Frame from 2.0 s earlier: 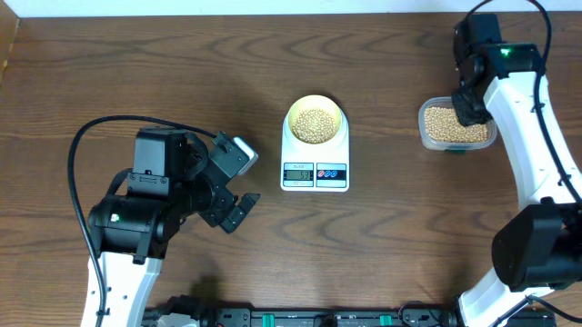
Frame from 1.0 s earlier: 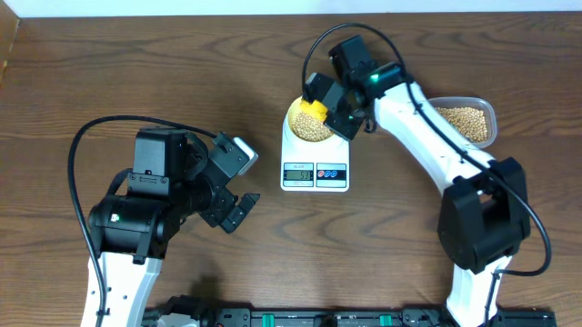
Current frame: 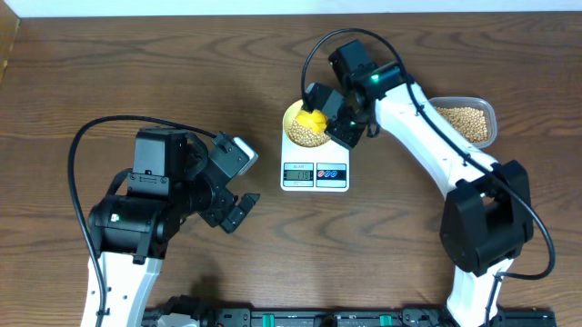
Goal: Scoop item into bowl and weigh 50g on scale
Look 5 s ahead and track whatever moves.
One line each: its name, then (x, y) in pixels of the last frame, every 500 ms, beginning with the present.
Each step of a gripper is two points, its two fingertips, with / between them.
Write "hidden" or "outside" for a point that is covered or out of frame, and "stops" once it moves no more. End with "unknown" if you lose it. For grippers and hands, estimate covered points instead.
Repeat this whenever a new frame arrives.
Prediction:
yellow scoop: (313, 121) (312, 125) (311, 129) (312, 127) (347, 114) (391, 103) hidden hidden (323, 89) (314, 115) (321, 113)
robot's right gripper: (334, 133)/(334, 133) (337, 129)/(337, 129) (330, 143)/(330, 143) (334, 140)/(334, 140) (358, 130)/(358, 130) (444, 128)/(444, 128) (481, 135)/(481, 135) (482, 109)/(482, 109) (339, 109)/(339, 109) (331, 127)/(331, 127) (335, 130)/(335, 130)

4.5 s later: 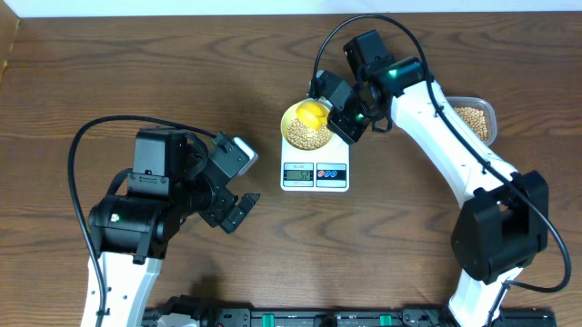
yellow scoop: (314, 115) (321, 113) (326, 112) (319, 116) (314, 121) (313, 124) (320, 123) (320, 122) (318, 127) (316, 130) (312, 128)
yellow bowl with beans: (308, 125) (314, 124) (319, 123) (320, 123) (320, 125) (319, 126) (319, 126) (319, 126) (319, 127) (318, 128) (314, 131)
robot's right gripper: (331, 127)/(331, 127) (335, 130)/(335, 130) (346, 124)/(346, 124) (336, 129)/(336, 129) (335, 137)/(335, 137) (332, 136)/(332, 136) (344, 125)/(344, 125) (341, 132)/(341, 132) (339, 139)/(339, 139) (336, 145)/(336, 145) (331, 150)/(331, 150)

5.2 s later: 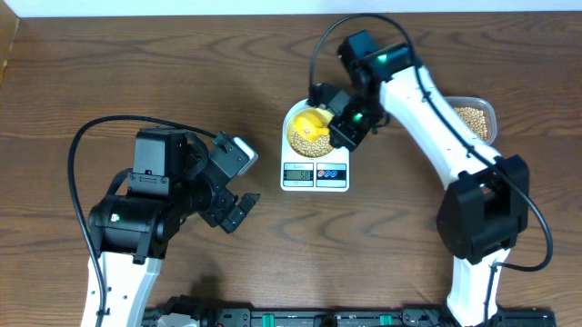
yellow scoop: (311, 127) (337, 124) (436, 109) hidden hidden hidden (323, 98) (314, 121) (316, 120) (316, 113) (317, 113)
robot's right gripper: (335, 144)/(335, 144) (360, 143)/(360, 143) (448, 131)/(448, 131) (482, 126)/(482, 126) (466, 117)/(466, 117) (367, 100)/(367, 100) (334, 127)/(334, 127) (335, 137)/(335, 137) (336, 140)/(336, 140) (336, 128)/(336, 128) (336, 129)/(336, 129)

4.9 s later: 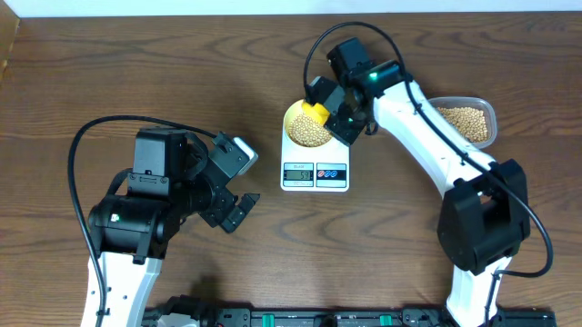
yellow scoop: (317, 113) (317, 116) (313, 122) (306, 133) (308, 129) (311, 126) (314, 123) (317, 115) (312, 120) (304, 130) (312, 130)
yellow bowl with beans: (310, 124) (310, 124) (309, 125) (306, 130) (305, 131) (304, 132) (303, 134) (306, 124) (306, 123) (304, 127) (302, 130)
robot's right gripper: (337, 128)/(337, 128) (341, 127)/(341, 127) (340, 132)/(340, 132) (329, 148)/(329, 148) (335, 142)/(335, 142) (334, 143)/(334, 143) (336, 137)/(336, 137) (339, 130)/(339, 130) (335, 135)/(335, 135) (328, 147)/(328, 147) (334, 147)/(334, 147)

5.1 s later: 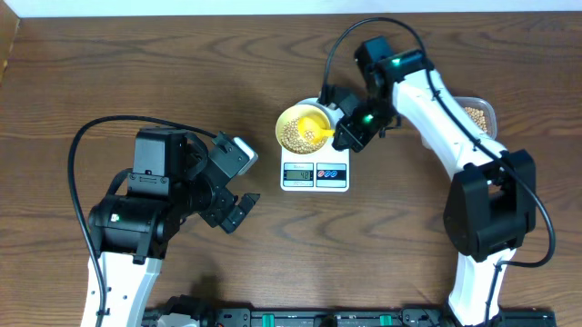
yellow scoop: (314, 129) (314, 124) (314, 119) (317, 114) (319, 104) (328, 104) (326, 97) (318, 105) (329, 99) (329, 95) (325, 94)
yellow bowl with beans: (302, 130) (302, 130) (302, 130) (302, 130) (306, 119) (314, 114) stops
robot's right gripper: (336, 146)/(336, 146) (338, 137)/(338, 137) (334, 137)/(334, 137) (337, 131)/(337, 131) (339, 124)/(339, 124) (347, 125)/(347, 125) (343, 121)/(343, 121) (334, 125)/(334, 125) (345, 122)/(345, 122) (342, 119)/(342, 119) (339, 119)/(339, 119)

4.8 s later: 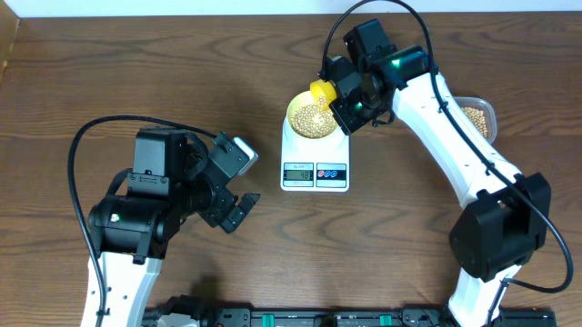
robot's right gripper: (340, 119)/(340, 119) (344, 121)/(344, 121) (339, 121)/(339, 121) (339, 121)/(339, 121) (338, 120)/(338, 120) (338, 121)/(338, 121) (341, 121)/(341, 121) (332, 125)/(332, 125) (352, 118)/(352, 118) (472, 127)/(472, 127) (496, 121)/(496, 121)

